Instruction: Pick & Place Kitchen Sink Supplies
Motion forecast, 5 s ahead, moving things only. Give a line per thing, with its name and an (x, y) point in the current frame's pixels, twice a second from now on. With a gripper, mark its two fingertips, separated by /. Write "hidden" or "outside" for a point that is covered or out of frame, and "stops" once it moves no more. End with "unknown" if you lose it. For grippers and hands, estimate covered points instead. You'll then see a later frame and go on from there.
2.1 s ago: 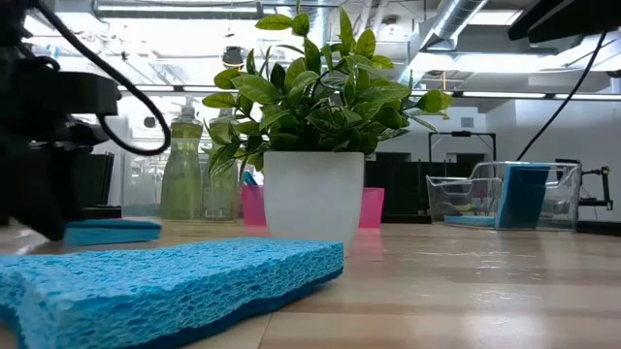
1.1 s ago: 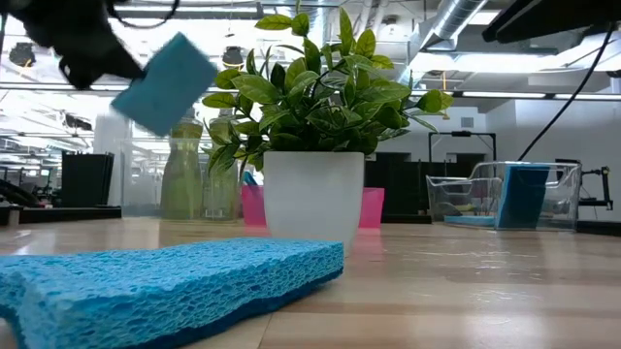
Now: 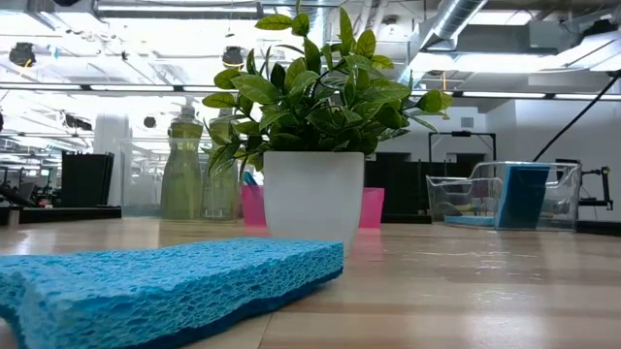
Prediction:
blue sponge: hidden hidden hidden hidden (275, 1) (280, 8) (287, 8) (293, 9) (335, 29) (430, 76) (477, 117)
robot's right gripper: outside outside outside outside outside outside outside outside outside (448, 43)/(449, 43) (484, 95)/(487, 94)

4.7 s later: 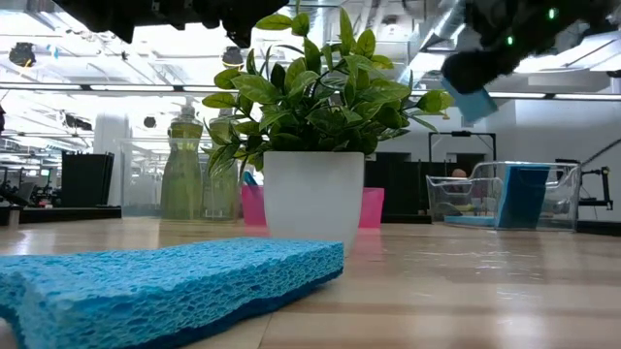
blue sponge: (469, 95) (482, 131) (476, 212) stops
robot's left gripper: outside outside outside outside outside outside outside outside outside (205, 4)/outside (163, 180)/(172, 136)
robot's right gripper: (472, 66)/(473, 65) (481, 103)/(486, 101) (475, 108)/(490, 101) (466, 109)/(482, 101) (410, 35)/(414, 36) outside outside outside outside outside outside

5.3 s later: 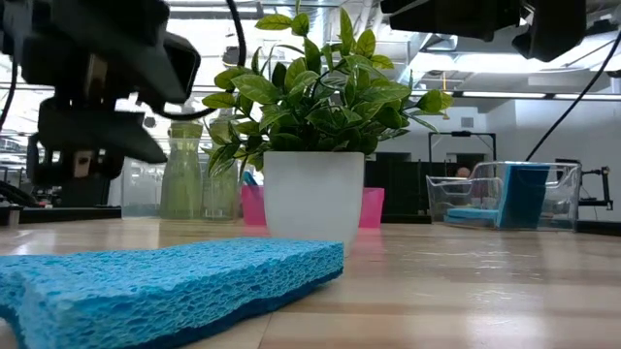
robot's left gripper: (158, 159)/(173, 104) (176, 146)/(193, 91) (155, 227)/(174, 171) (155, 223)/(172, 165) (137, 226)/(149, 169) (142, 247)/(156, 181) (122, 267)/(136, 204) (124, 275)/(139, 216) (132, 296)/(149, 254) (146, 285)/(166, 243) (87, 298)/(107, 244)
robot's right gripper: outside outside outside outside outside outside (396, 4)/outside (396, 4)/outside (396, 5)/outside stops

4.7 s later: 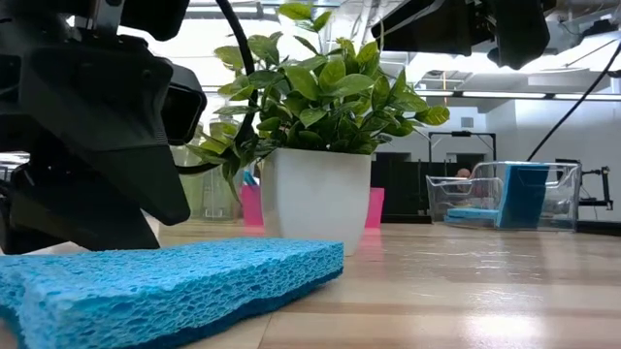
blue sponge: (163, 289) (163, 289) (163, 289) (163, 289) (161, 288) (155, 287) (150, 287) (150, 287) (156, 287) (171, 288) (153, 293)
robot's left gripper: (132, 286)/(151, 242) (82, 298)/(103, 244) (101, 296)/(122, 245) (89, 296)/(103, 261) (83, 280)/(86, 273) (86, 272)/(86, 272) (102, 167)/(102, 167) (118, 124)/(121, 95) (114, 262)/(128, 196) (109, 287)/(136, 221) (71, 191)/(86, 146)

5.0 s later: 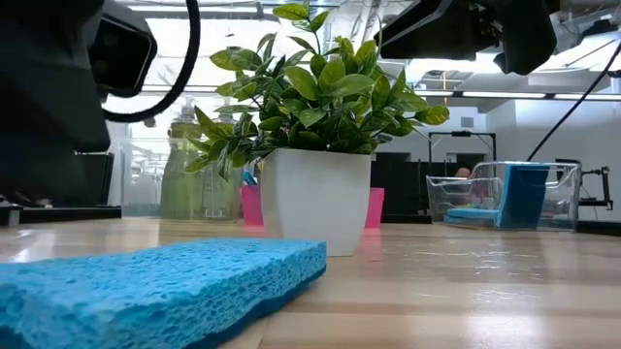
blue sponge: (153, 293) (165, 298) (180, 298) (190, 297) (187, 302) stops
robot's left gripper: (71, 191)/(86, 146) (94, 313)/(119, 250) (119, 347)/(151, 302) (111, 345)/(112, 344) (55, 273)/(55, 273) (150, 52)/(150, 52) outside outside outside stops
robot's right gripper: (399, 12)/(394, 6) (399, 12)/(394, 6) (399, 12)/(394, 6) (399, 12)/(394, 6) outside outside outside outside outside outside outside

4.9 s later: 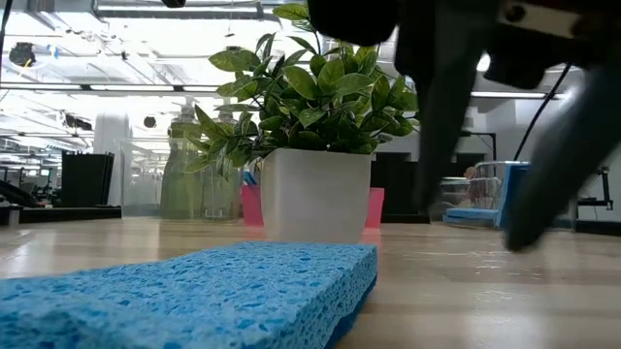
blue sponge: (187, 302) (187, 302) (187, 302) (185, 300) (186, 295) (194, 255) (215, 63) hidden hidden (381, 11) (428, 78)
robot's right gripper: outside (465, 18)/(393, 0) (441, 12)/outside (447, 136)/(365, 109) (432, 147)/(380, 130) (391, 67)/(390, 67) outside outside outside outside (434, 66)/(434, 66)

